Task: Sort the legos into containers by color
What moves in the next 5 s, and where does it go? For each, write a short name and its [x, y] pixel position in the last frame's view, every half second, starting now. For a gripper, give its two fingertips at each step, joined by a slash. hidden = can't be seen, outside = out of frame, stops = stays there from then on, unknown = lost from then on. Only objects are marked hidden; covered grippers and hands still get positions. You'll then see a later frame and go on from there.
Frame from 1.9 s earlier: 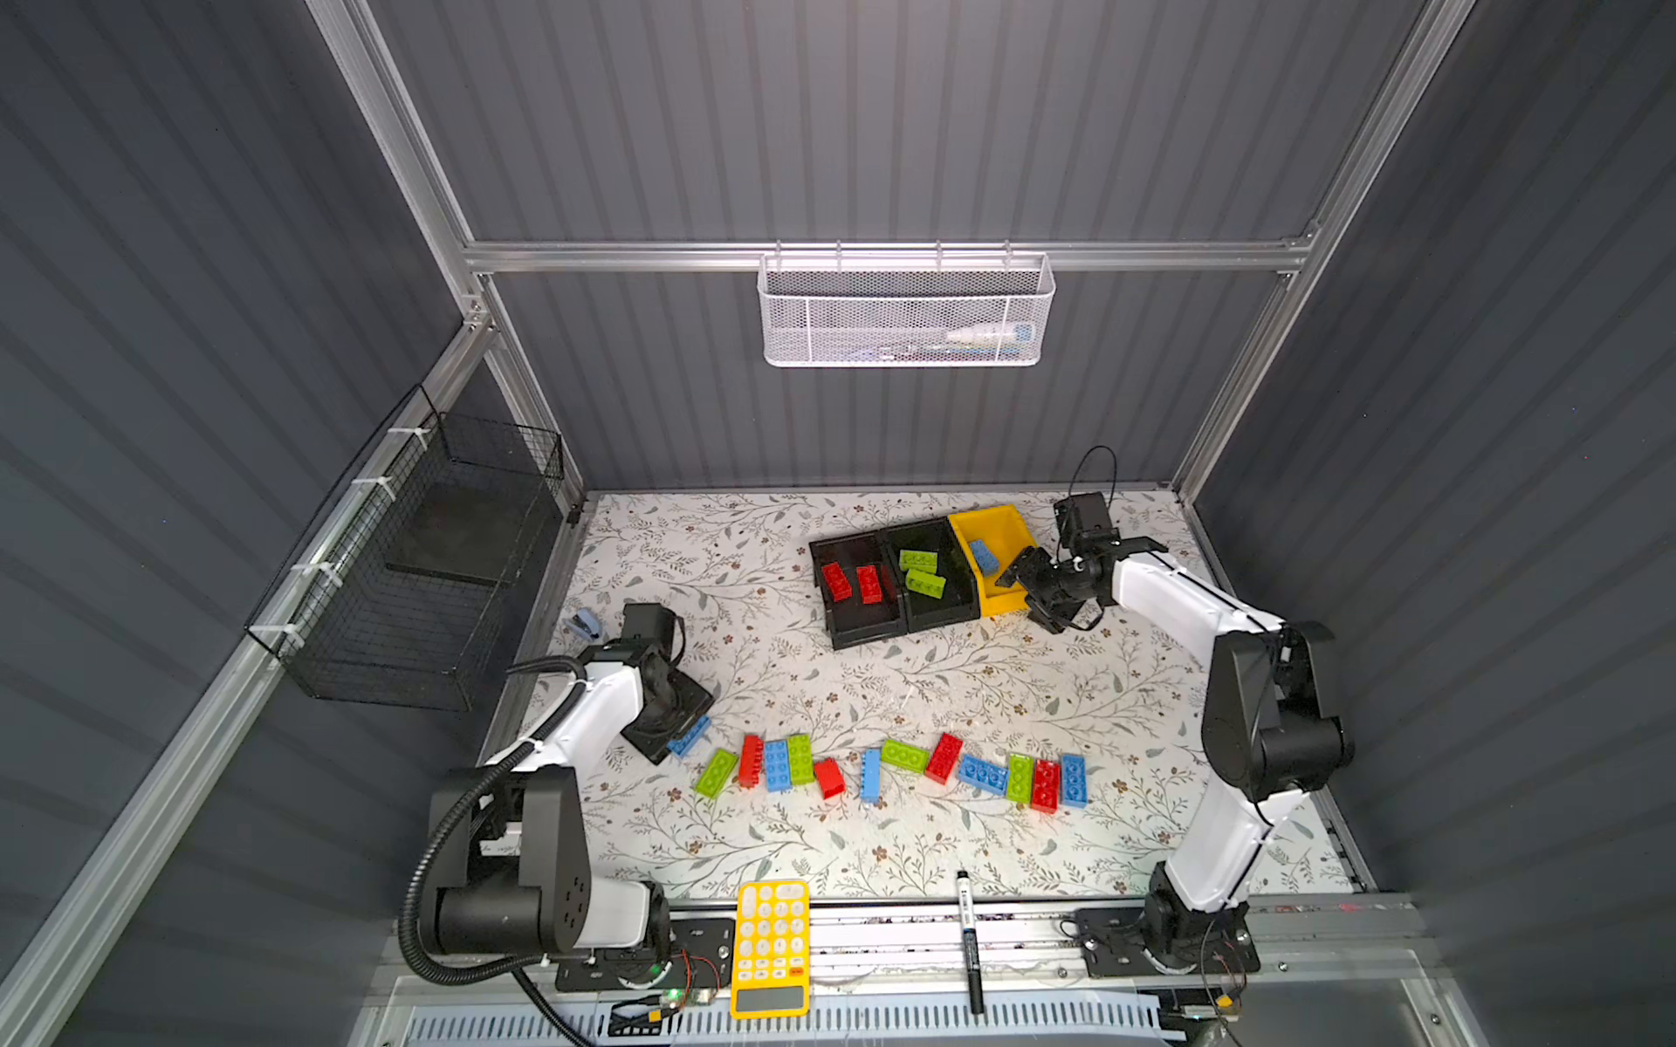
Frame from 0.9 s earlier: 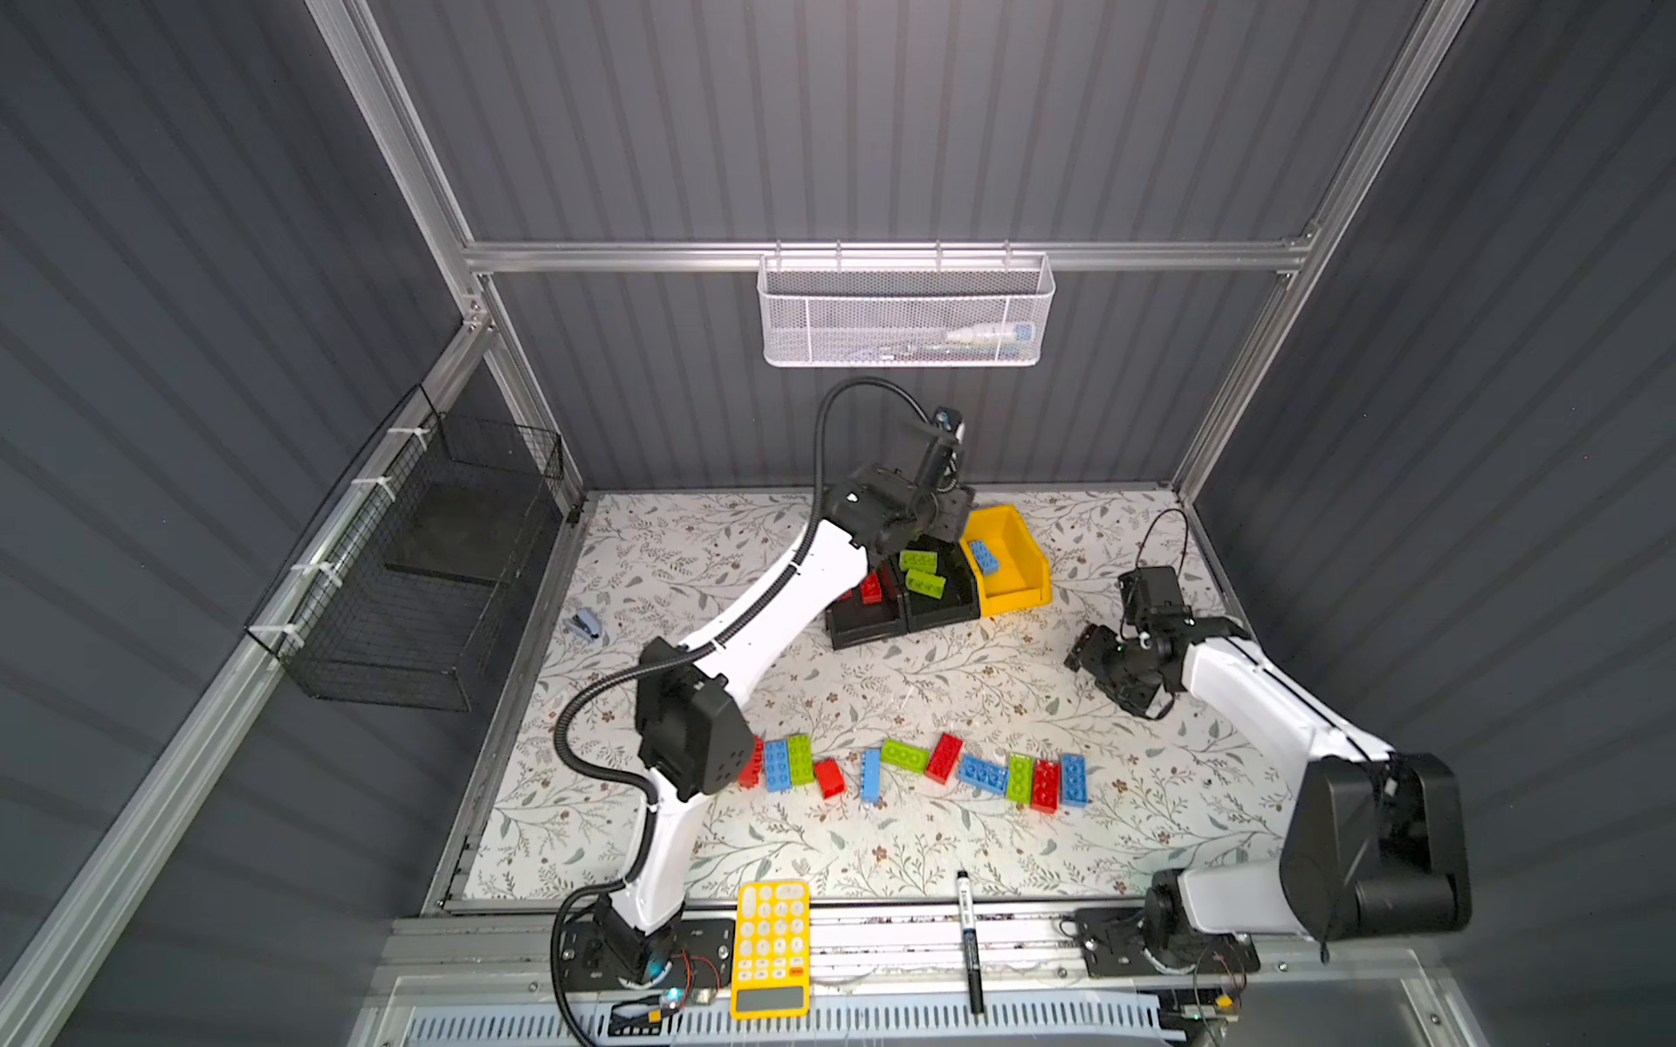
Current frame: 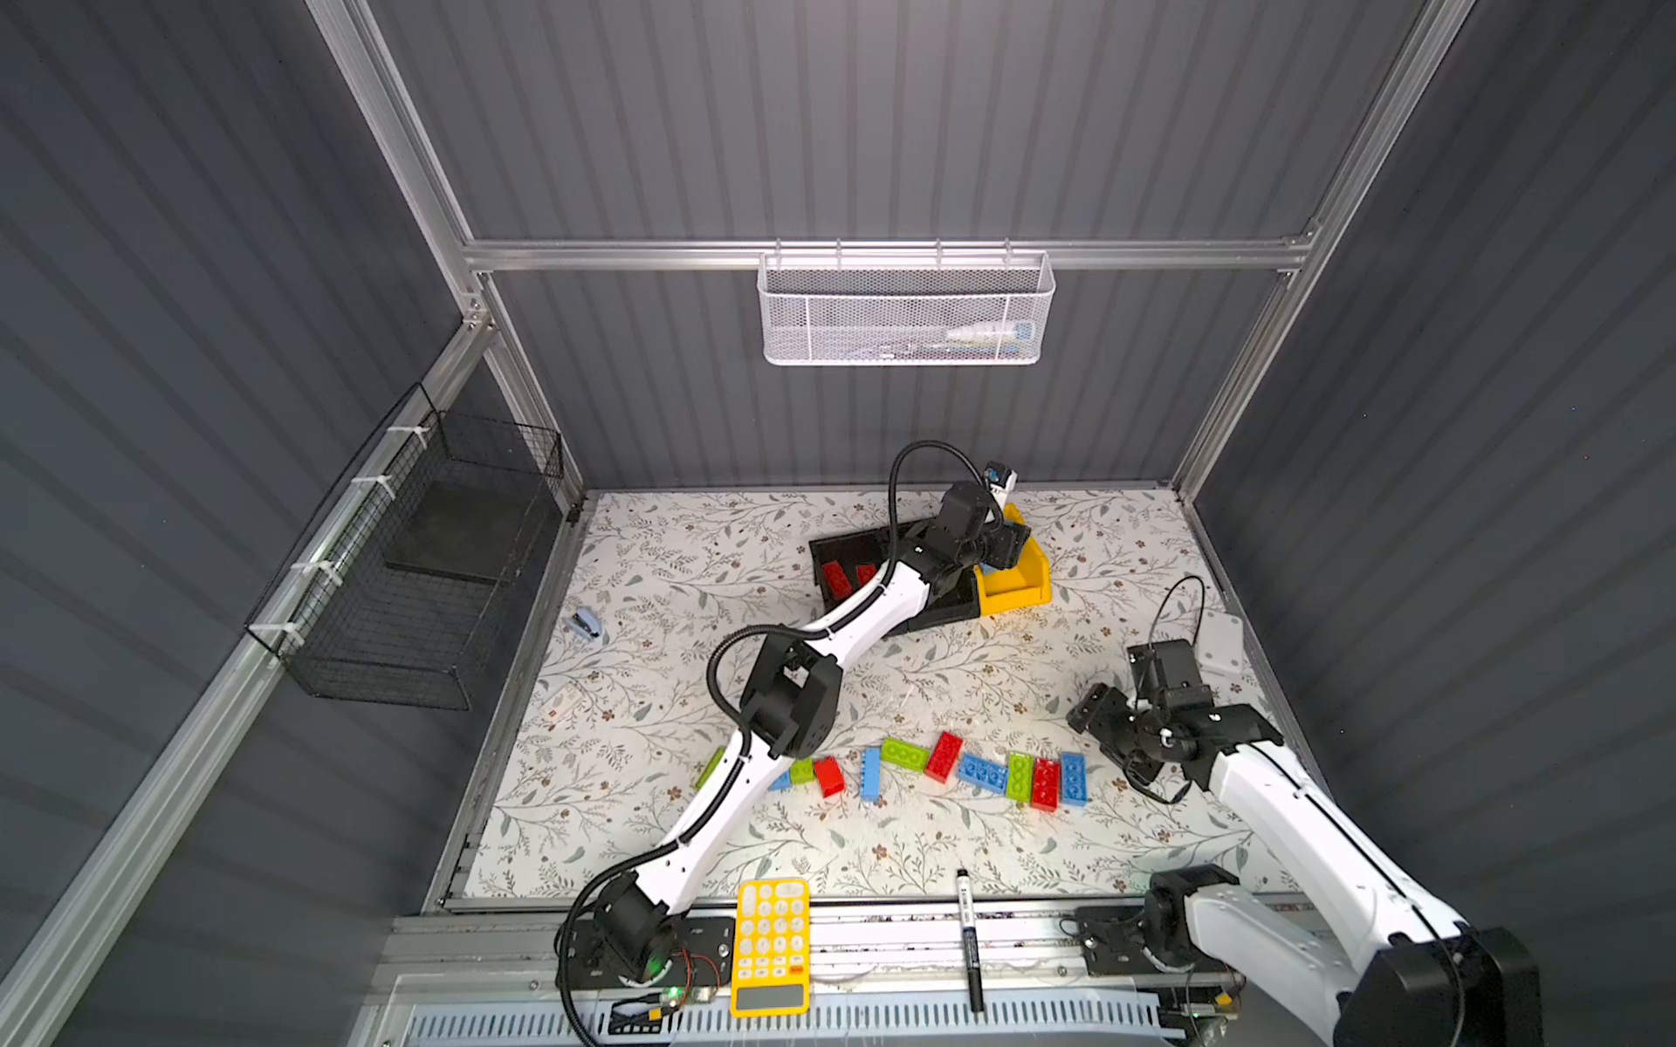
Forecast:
yellow bin: [1000, 560] [1000, 560] [1000, 560] [999, 560] [1003, 577] [1011, 605] stops
blue lego brick: hidden [1011, 573] [1011, 573] [1007, 575] [1010, 593] [1014, 621] stops
blue lego brick: hidden hidden [985, 558] [983, 554] [989, 568] [995, 592] stops
blue lego brick: [1074, 777] [1074, 777] [1074, 777] [1074, 777] [1074, 777] [1074, 777] [1074, 777] [1074, 777] [1074, 777] [1069, 777] [1072, 738]
left gripper: [998, 565]/[1024, 558] [990, 576]/[1021, 571] [848, 521]/[875, 513] [795, 587]/[816, 576] [774, 619]/[794, 607] [781, 622]/[802, 612] [785, 632]/[806, 621] [788, 637]/[811, 629] stops
right gripper: [1068, 717]/[1100, 749] [1076, 649]/[1108, 681] [1042, 544]/[1063, 563] [1028, 548]/[1047, 563] [1024, 571]/[1042, 584] [1031, 606]/[1048, 620] [1038, 611]/[1052, 629] [1051, 703]/[1082, 721] [1053, 746]/[1091, 764] [1052, 761]/[1085, 776] [1057, 722]/[1086, 735]

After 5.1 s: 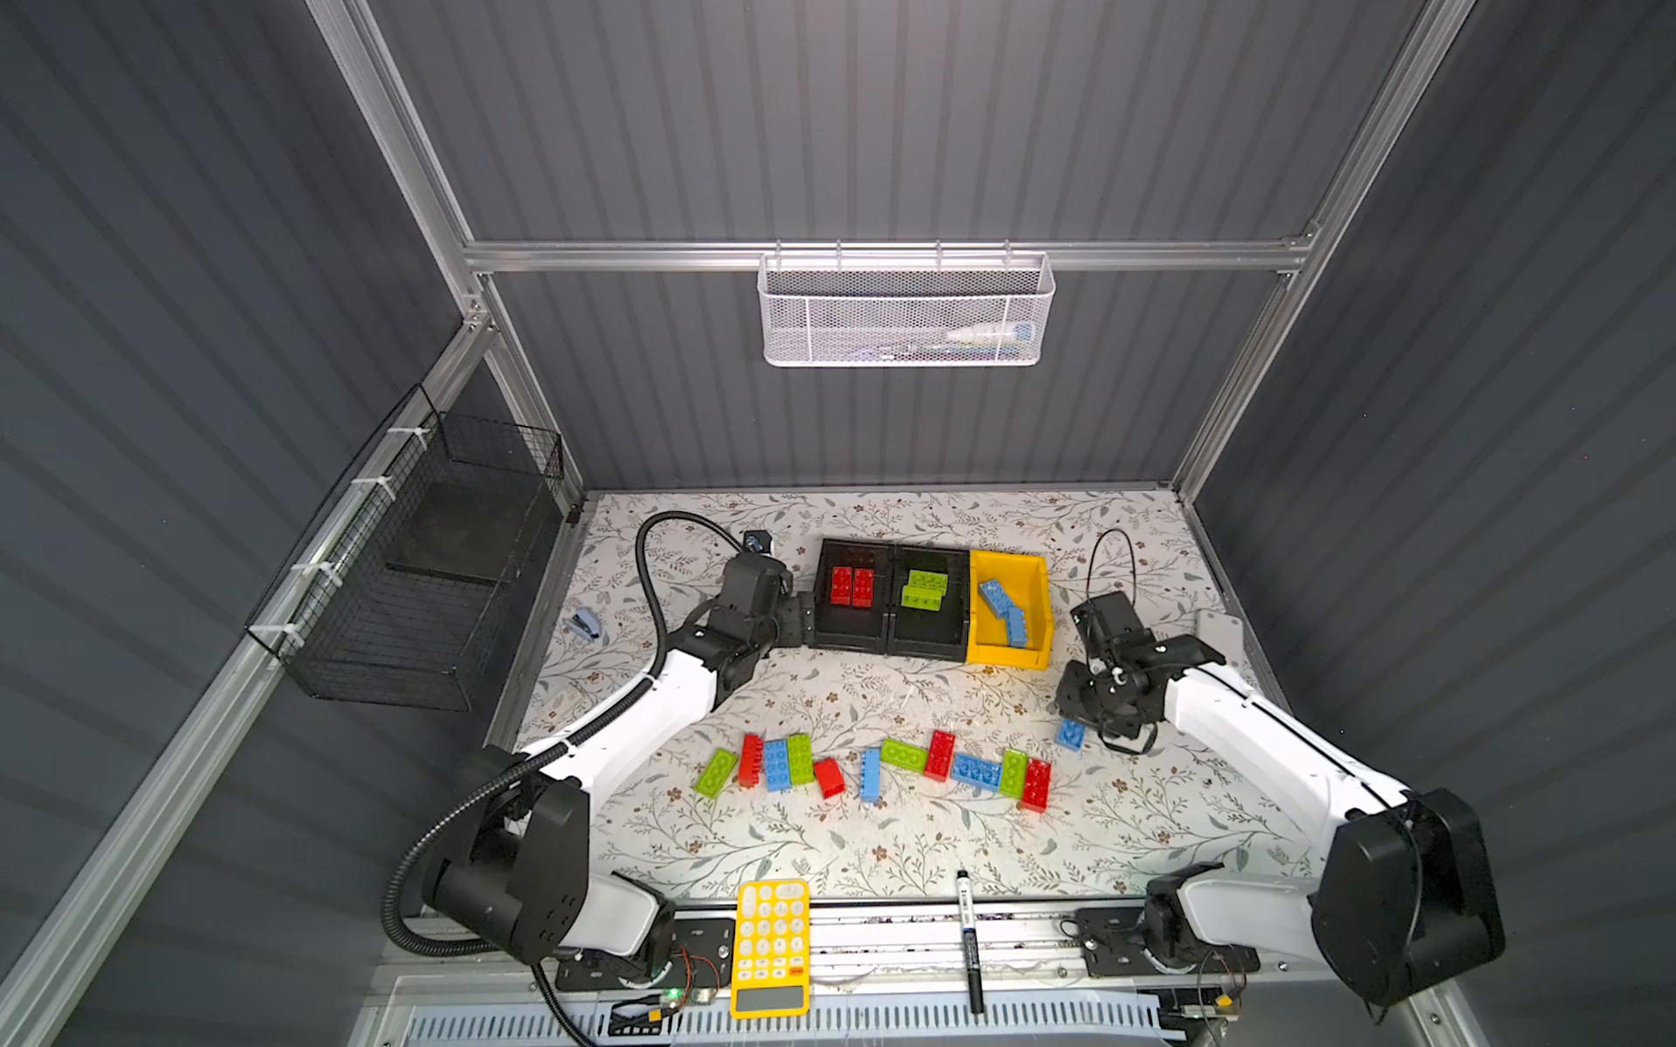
blue lego brick: [1074, 728] [1040, 605] [1007, 592] [990, 628] stops
left gripper: [783, 647]/[809, 636] [694, 675]/[728, 660] [681, 734]/[717, 710] [682, 744]/[718, 721] [694, 759]/[731, 737] [701, 783]/[740, 762] [704, 790]/[741, 773] [709, 793]/[745, 777] [712, 790]/[738, 775] [715, 727]/[747, 709] [838, 626]/[867, 618]
right gripper: [1058, 712]/[1087, 725] [1027, 594]/[1055, 607] [994, 572]/[1024, 585] [983, 590]/[1025, 604] [1004, 574]/[1037, 589] [1012, 583]/[1044, 599] [1018, 591]/[1049, 606] [1021, 592]/[1052, 607] [1024, 592]/[1055, 607] [1042, 602]/[1071, 621] [1055, 678]/[1087, 699]

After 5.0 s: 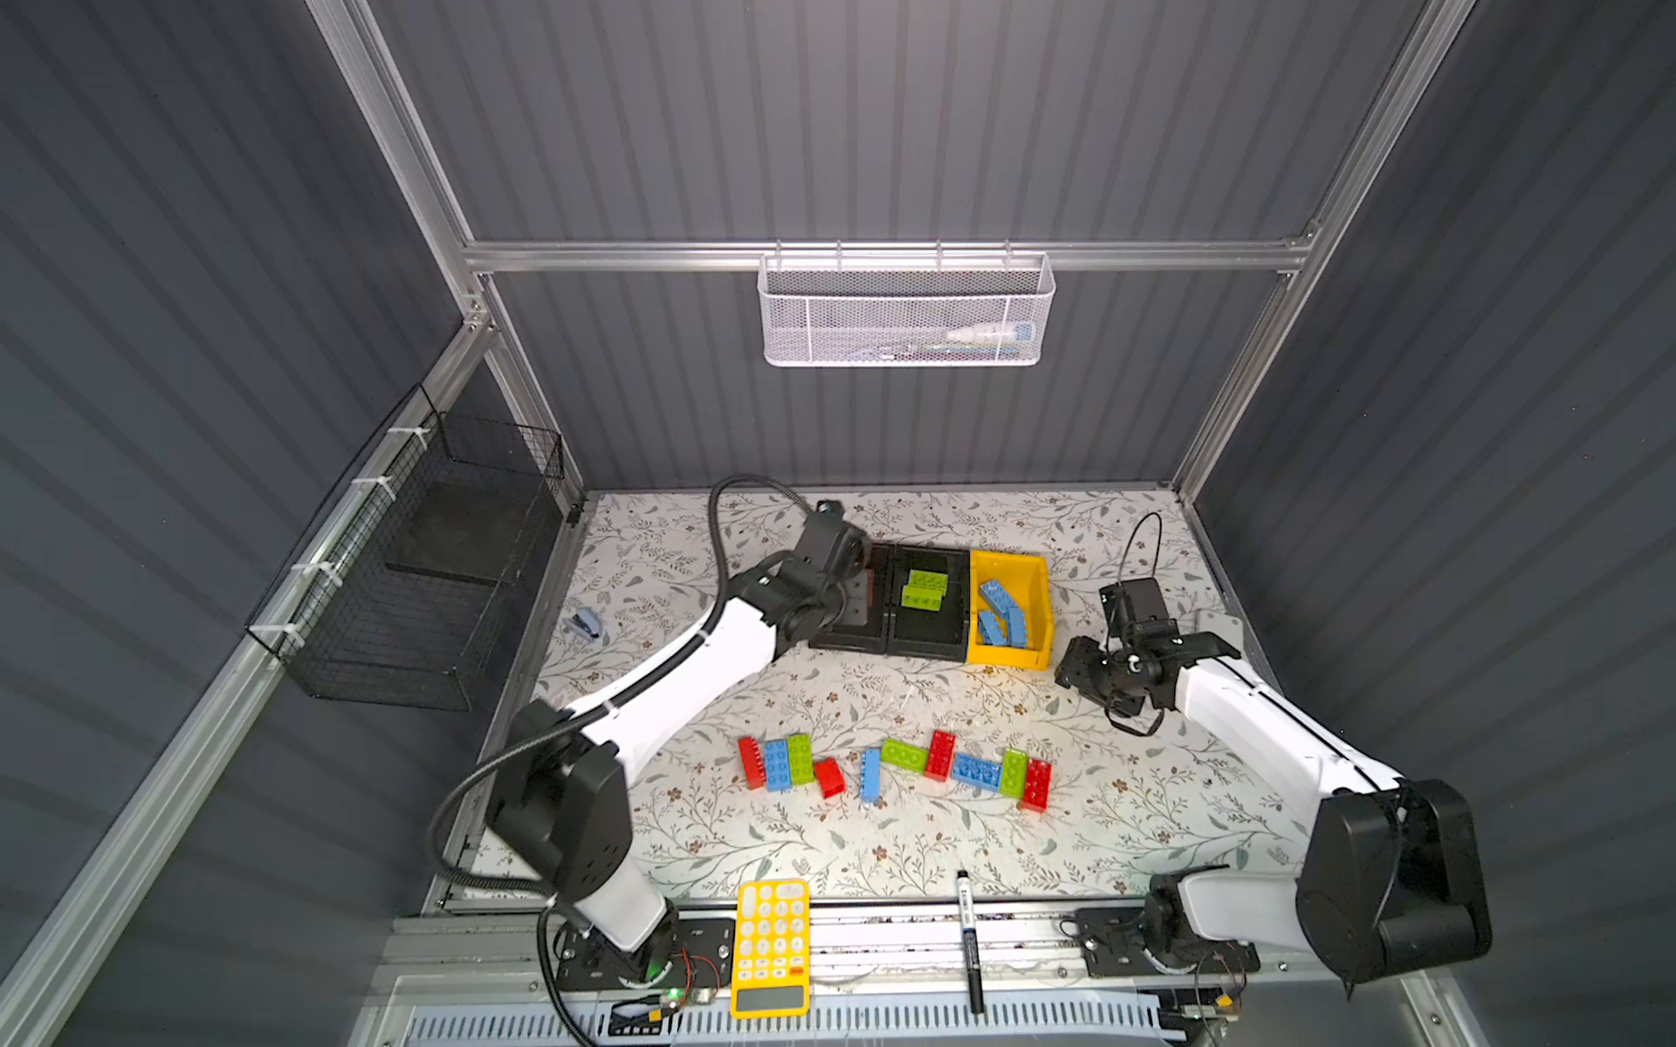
red lego brick: [1034, 785] [1034, 785] [1034, 785] [1034, 785] [1043, 789] [1047, 740] [989, 651] [903, 604] [858, 603] [856, 618] [856, 618]
left gripper: [838, 626]/[867, 618] [901, 621]/[928, 618] [910, 622]/[949, 616] [898, 589]/[936, 584] [877, 594]/[913, 588] [845, 611]/[882, 604] [780, 667]/[814, 657] [740, 737]/[777, 720] [734, 766]/[772, 746] [736, 776]/[770, 758] [739, 781]/[769, 765]
right gripper: [1055, 678]/[1087, 699] [1044, 713]/[1078, 736] [1026, 726]/[1064, 748] [1021, 755]/[1061, 776] [1030, 778]/[1061, 793] [1034, 734]/[1063, 745] [978, 646]/[1005, 657] [893, 593]/[919, 606] [850, 589]/[878, 600] [852, 587]/[887, 600] [881, 572]/[912, 588]

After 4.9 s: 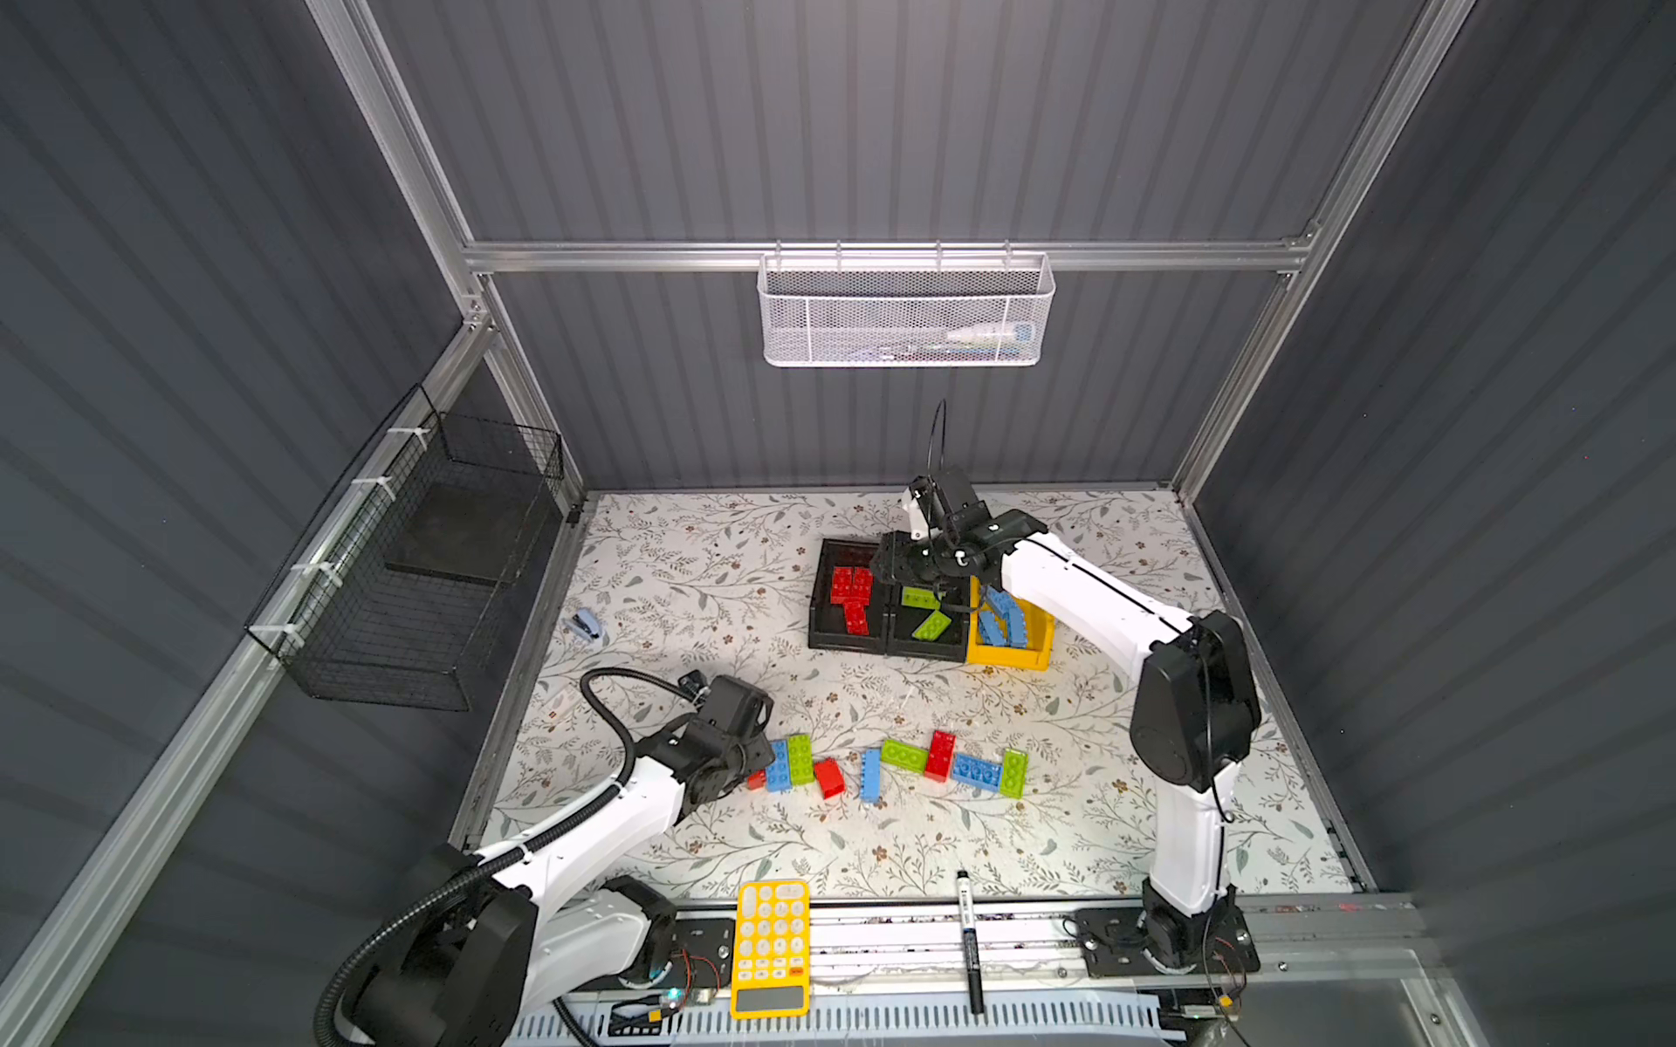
red lego brick: [752, 762] [752, 770] [757, 746] [804, 656] [847, 595] [864, 601] stops
green lego brick: [1013, 772] [1013, 772] [1013, 772] [1013, 772] [1013, 772] [1013, 772] [1013, 772] [1015, 774] [1022, 773] [1018, 678] [962, 615]
left gripper: [738, 780]/[770, 764] [741, 783]/[767, 767] [746, 759]/[772, 743] [795, 667]/[822, 658] [841, 600]/[867, 597] [842, 597]/[878, 593] [814, 597]/[853, 591] [778, 606]/[812, 599] [778, 615]/[812, 607] [759, 630]/[795, 620] [740, 667]/[778, 654]
right gripper: [875, 568]/[906, 584] [906, 586]/[938, 605] [951, 592]/[982, 607] [985, 644]/[1018, 663] [1016, 703]/[1048, 724] [1014, 731]/[1047, 750] [1005, 746]/[1039, 763] [1000, 757]/[1033, 771] [1007, 761]/[1036, 772] [1004, 670]/[1033, 680] [951, 609]/[977, 617]

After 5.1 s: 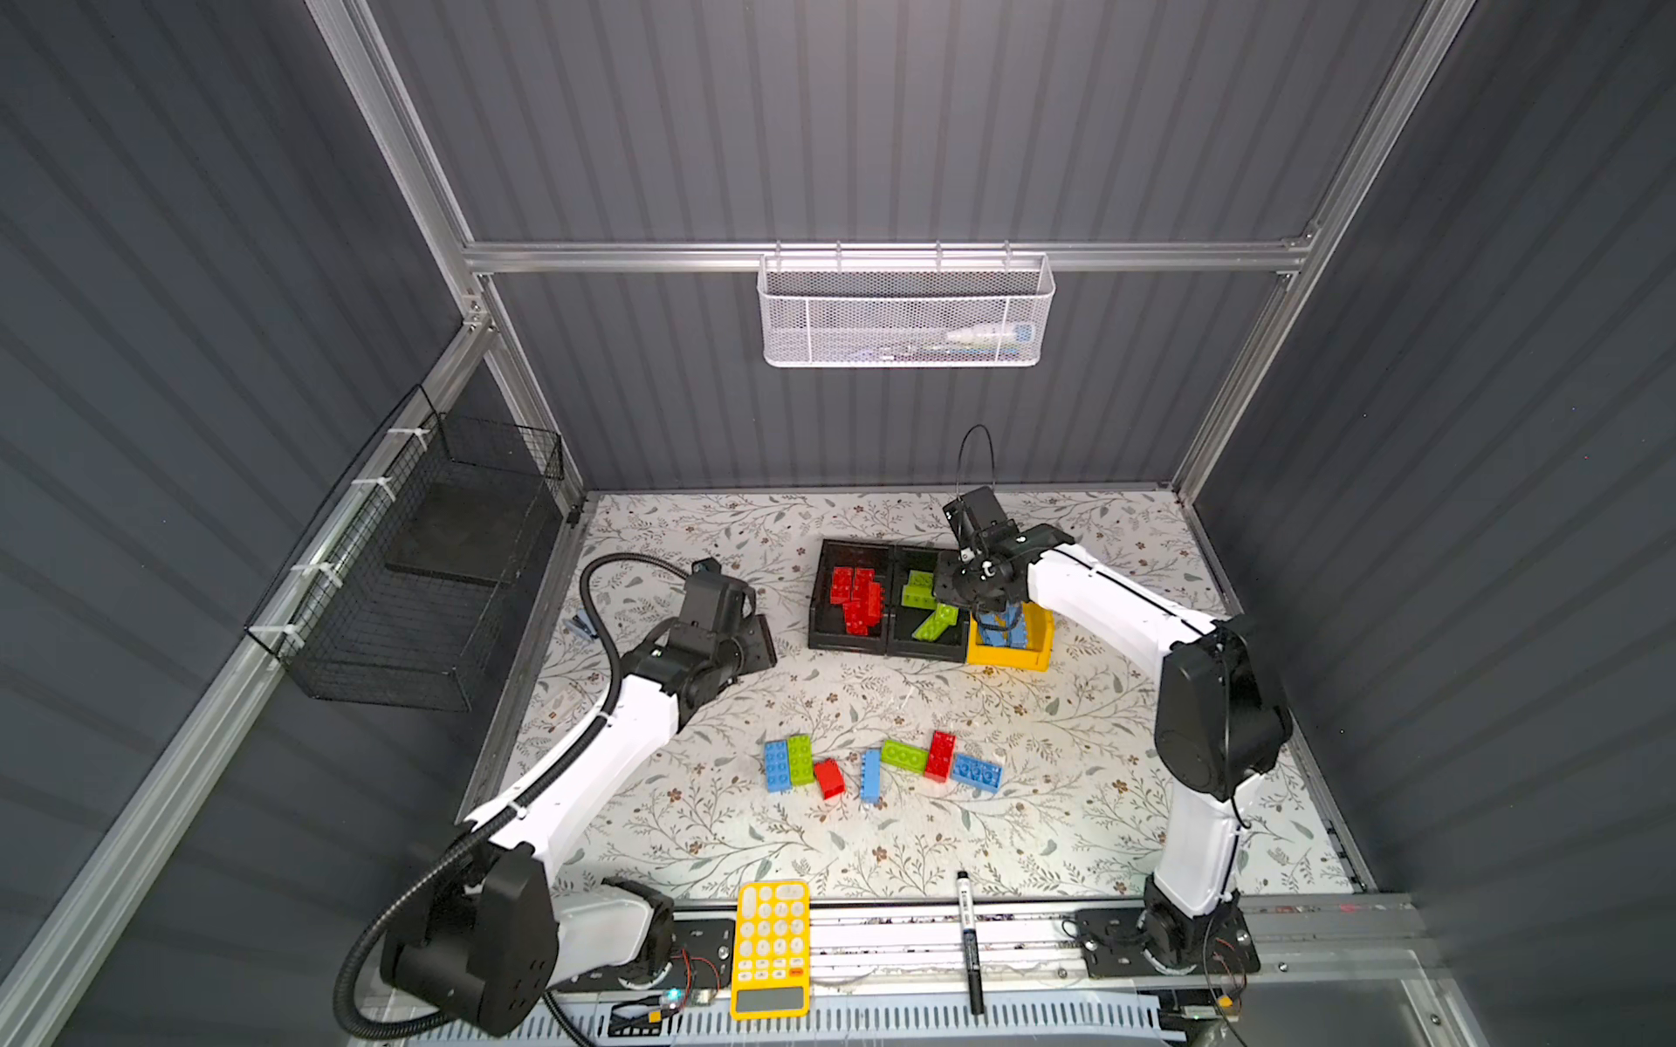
green lego brick: [948, 605] [924, 612] [909, 618] stops
blue lego brick: [775, 764] [775, 764] [775, 764] [775, 765] [773, 768] [773, 770] [775, 772] [783, 734] [820, 652] [919, 597] [986, 605]
left gripper: [736, 675]/[775, 662] [728, 717]/[765, 701] [741, 742]/[778, 726] [752, 776]/[788, 761] [753, 780]/[788, 768] [757, 780]/[789, 770] [763, 774]/[793, 766] [772, 736]/[803, 728] [812, 653]/[840, 648] [909, 599]/[938, 599] [980, 605]/[1007, 607]
right gripper: [938, 599]/[964, 607] [914, 599]/[943, 610] [919, 591]/[955, 607] [944, 573]/[978, 592] [966, 573]/[999, 592] [983, 585]/[1015, 602] [993, 613]/[1026, 629] [1012, 634]/[1045, 651] [1030, 671]/[1061, 687] [1034, 694]/[1066, 712] [1041, 680]/[1073, 701]

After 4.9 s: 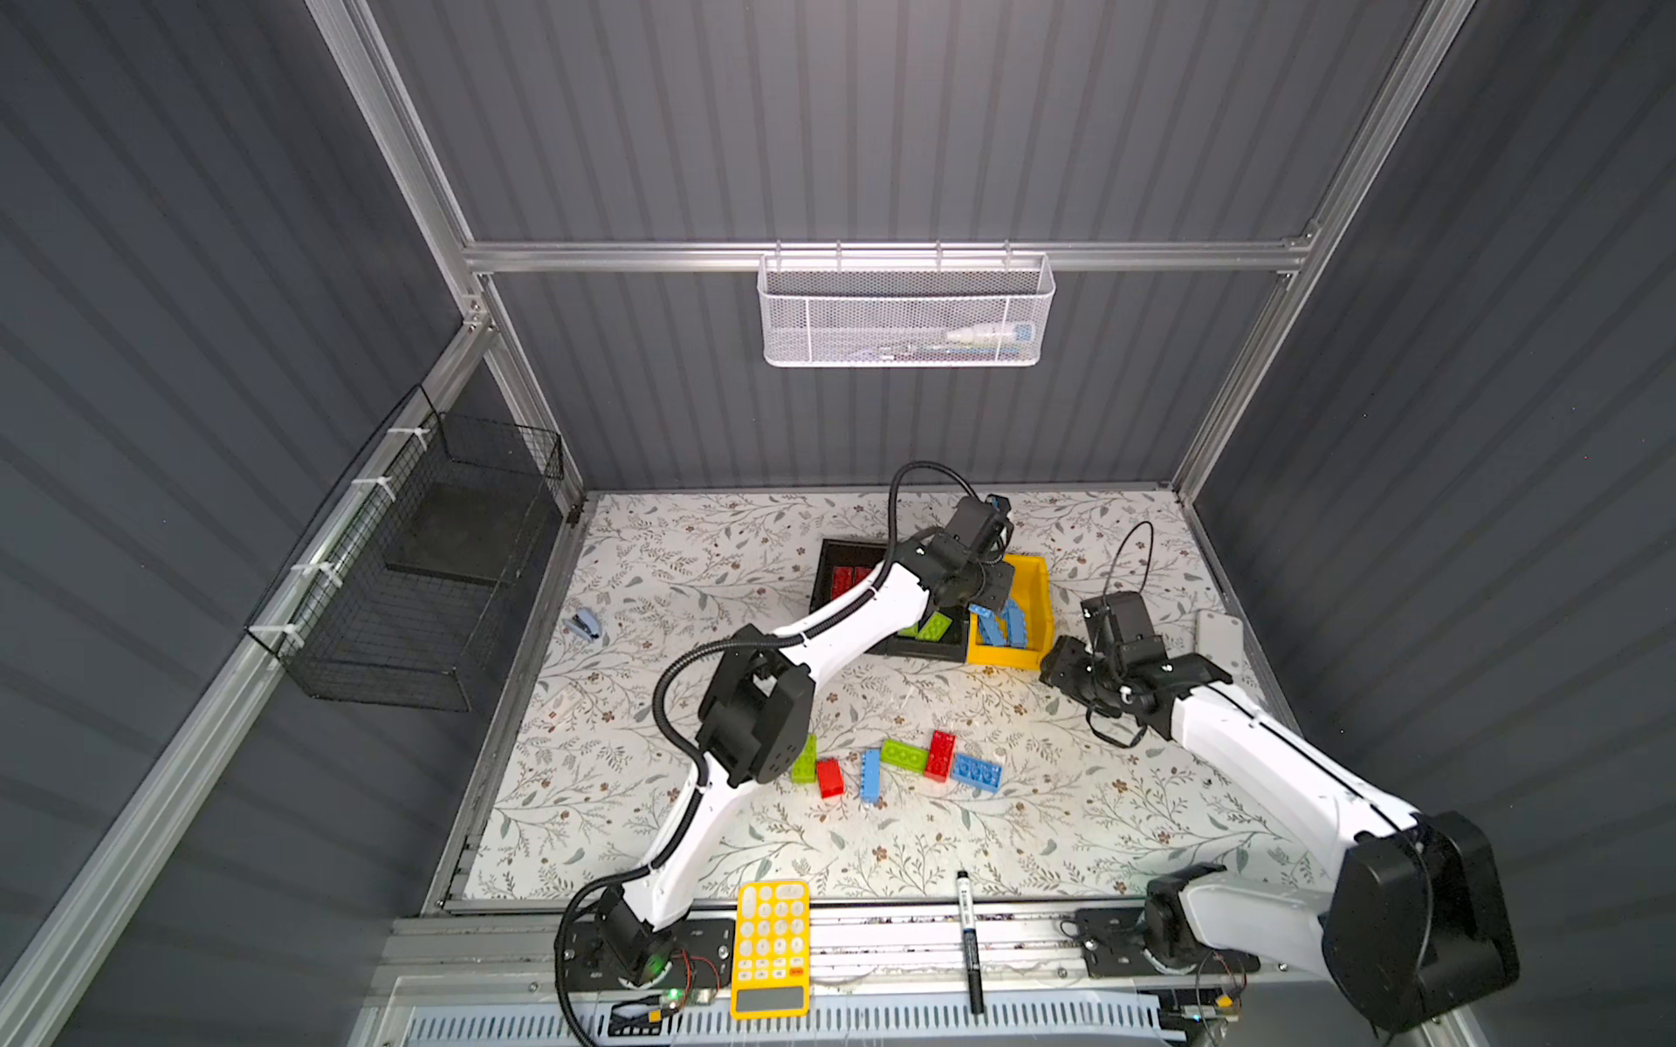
blue lego brick: [977, 772] [977, 772] [977, 772] [977, 772] [977, 774] [974, 780] hidden [1027, 631] [1004, 604] stops
left gripper: [979, 605]/[1006, 607] [987, 607]/[1016, 607] [962, 589]/[996, 589] [890, 589]/[927, 587] [811, 610]/[846, 603] [789, 625]/[823, 617] [791, 630]/[825, 623] [779, 677]/[815, 669] [773, 715]/[810, 702] [783, 739]/[821, 726] [791, 760]/[829, 748]
right gripper: [1040, 678]/[1071, 699] [1050, 691]/[1082, 715] [1027, 704]/[1058, 724] [991, 726]/[1017, 746] [954, 762]/[977, 786] [952, 770]/[972, 793] [975, 752]/[991, 773] [1013, 627]/[1032, 645] [989, 584]/[1015, 599] [998, 584]/[1025, 601] [1008, 591]/[1037, 608]

